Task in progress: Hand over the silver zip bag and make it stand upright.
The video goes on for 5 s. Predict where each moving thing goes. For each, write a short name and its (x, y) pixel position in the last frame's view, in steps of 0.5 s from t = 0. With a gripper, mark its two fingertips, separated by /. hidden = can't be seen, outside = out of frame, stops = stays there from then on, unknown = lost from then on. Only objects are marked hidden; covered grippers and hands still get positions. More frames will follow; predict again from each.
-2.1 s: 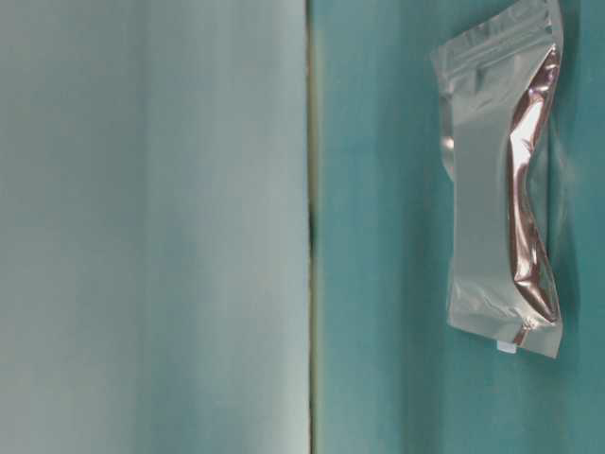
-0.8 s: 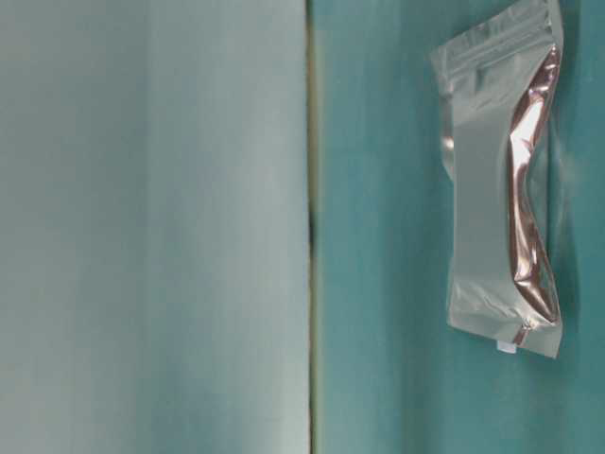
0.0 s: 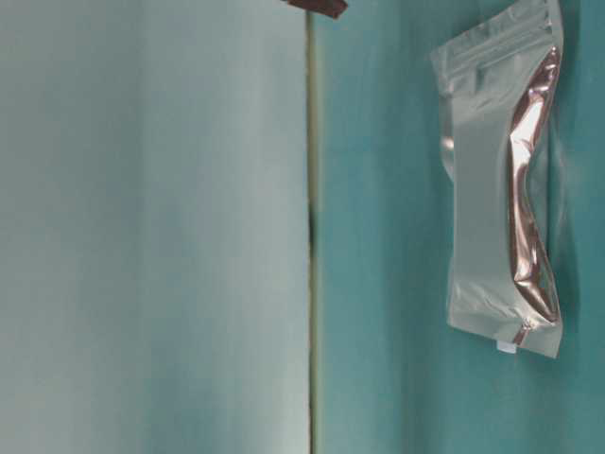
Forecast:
silver zip bag: (499, 184) (499, 184) (499, 184) (499, 184) (499, 184) (499, 184) (498, 183) (491, 186) (460, 185) (411, 164) (367, 150)
left gripper: (342, 12)/(346, 7) (408, 28)/(414, 21) (450, 50)/(467, 5) (454, 105)/(511, 36) (463, 110)/(513, 50) (485, 110)/(514, 75) (507, 102)/(512, 96) (492, 104)/(498, 99) (437, 113)/(443, 108) (346, 111)/(351, 108) (278, 115)/(281, 114)

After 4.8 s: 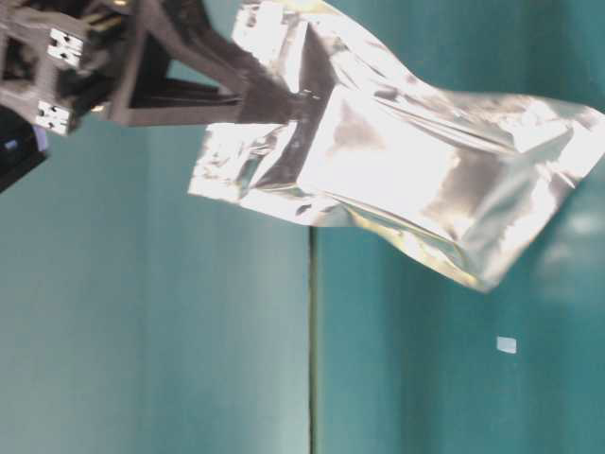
silver zip bag: (383, 151) (345, 149) (314, 182) (327, 186) (339, 186) (334, 186) (339, 186) (344, 186) (347, 186) (348, 189) (349, 194)
left gripper: (295, 110)/(299, 108) (255, 123)/(257, 123) (238, 168)/(241, 169) (254, 171)/(256, 172) (268, 174)/(271, 175) (263, 175)/(266, 176) (269, 175)/(271, 176) (274, 175)/(277, 177) (279, 175)/(281, 177) (281, 179)/(283, 181) (284, 186)/(286, 188)
right gripper: outside outside outside outside outside outside outside outside outside (338, 401)/(324, 396) (407, 296)/(381, 299)

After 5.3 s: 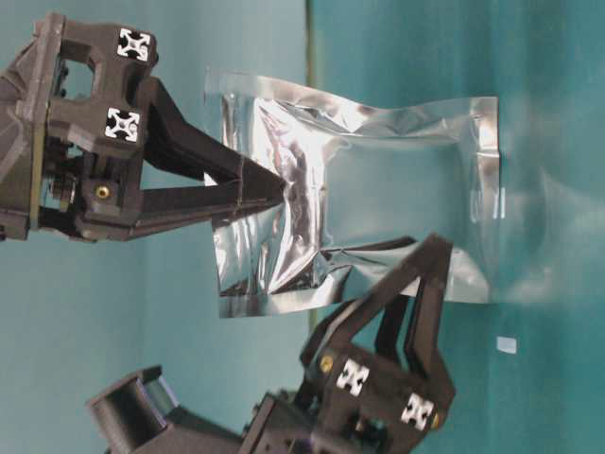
left gripper: (285, 191)/(286, 192) (285, 190)/(287, 191) (286, 189)/(288, 190) (286, 189)/(287, 190) (291, 186)/(285, 191) (314, 179)/(273, 199) (256, 148)/(214, 169) (143, 103)/(130, 112) (106, 55)/(112, 27) (99, 22)/(104, 23) (104, 19)/(108, 19)
right gripper: (441, 238)/(408, 248) (452, 189)/(424, 206) (458, 190)/(437, 203) (450, 192)/(441, 201) (451, 192)/(442, 201) (454, 191)/(445, 199) stops

